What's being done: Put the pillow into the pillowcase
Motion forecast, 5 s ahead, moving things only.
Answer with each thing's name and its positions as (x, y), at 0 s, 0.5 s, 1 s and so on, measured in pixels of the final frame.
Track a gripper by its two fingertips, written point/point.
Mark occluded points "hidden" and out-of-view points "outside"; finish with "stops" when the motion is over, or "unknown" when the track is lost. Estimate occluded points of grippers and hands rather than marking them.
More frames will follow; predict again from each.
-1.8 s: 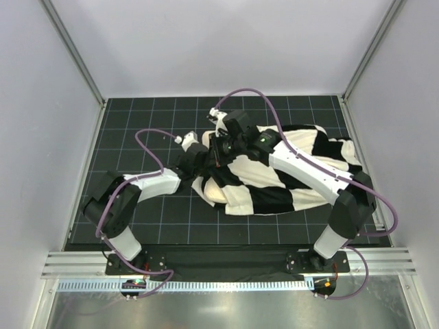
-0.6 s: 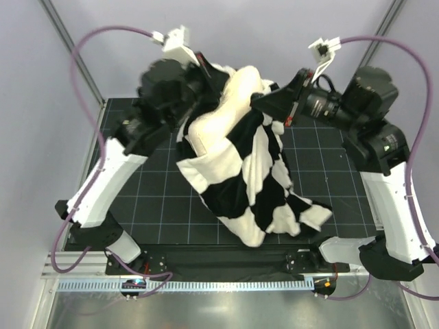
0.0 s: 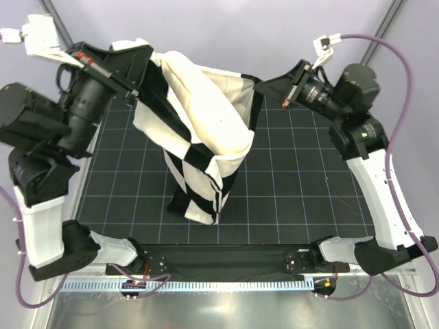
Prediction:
cream pillow: (207, 123) (223, 127) (288, 112) (254, 100) (252, 126) (242, 107) (192, 106) hidden hidden hidden hidden
black and white checkered pillowcase: (199, 134) (209, 137) (292, 119) (251, 106) (254, 119) (243, 105) (196, 113) (221, 158) (234, 183) (236, 181) (237, 182)
robot's left gripper: (154, 44)/(155, 44) (196, 24)/(196, 24) (292, 39)/(292, 39) (112, 2)/(113, 2) (270, 2)/(271, 2) (216, 23)/(216, 23) outside (231, 32)/(232, 32) (316, 128)/(326, 133) (284, 120)/(310, 129) (295, 115)/(316, 119)
robot's right gripper: (256, 85)/(256, 85) (259, 89)/(259, 89) (325, 46)/(325, 47) (268, 53)/(268, 53) (335, 28)/(335, 28) (325, 23)/(325, 23) (244, 39)/(244, 39) (271, 97)/(271, 97) (324, 95)/(333, 106) (325, 104)/(337, 116) (323, 123)/(338, 135)

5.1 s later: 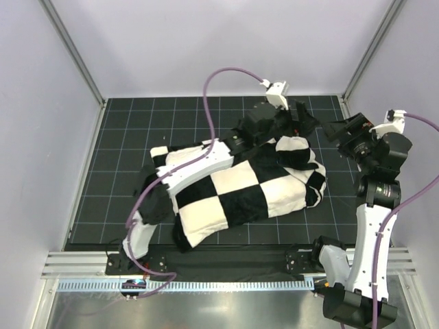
black and white checkered pillowcase: (237, 182) (237, 182) (237, 182) (240, 180) (244, 177) (234, 162) (225, 160) stops
robot's left gripper: (298, 117)/(319, 120) (270, 124)/(294, 122) (192, 135)/(216, 129) (176, 172)/(197, 168) (191, 164)/(191, 164) (175, 143)/(175, 143) (148, 139)/(164, 129) (190, 143)/(211, 139) (211, 150)/(232, 151) (203, 153)/(225, 154) (187, 165)/(210, 164)
robot's right gripper: (325, 122)/(339, 134) (317, 125)/(331, 137) (273, 142)/(290, 149) (296, 142)/(304, 144) (327, 127)/(327, 127) (333, 113)/(344, 117) (303, 116)/(322, 125) (275, 122)/(288, 131) (289, 92)/(299, 102) (279, 122)/(291, 129) (285, 164)/(286, 165)

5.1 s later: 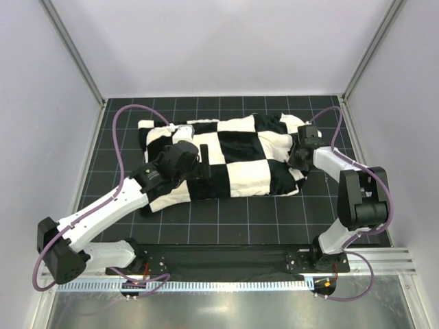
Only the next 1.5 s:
robot's left gripper: (186, 166)/(209, 165) (179, 172)/(202, 170) (132, 185)/(155, 179) (127, 189)/(151, 185)
robot's right gripper: (291, 166)/(291, 166) (335, 171)/(347, 184) (319, 157)/(338, 170) (304, 163)/(325, 164)

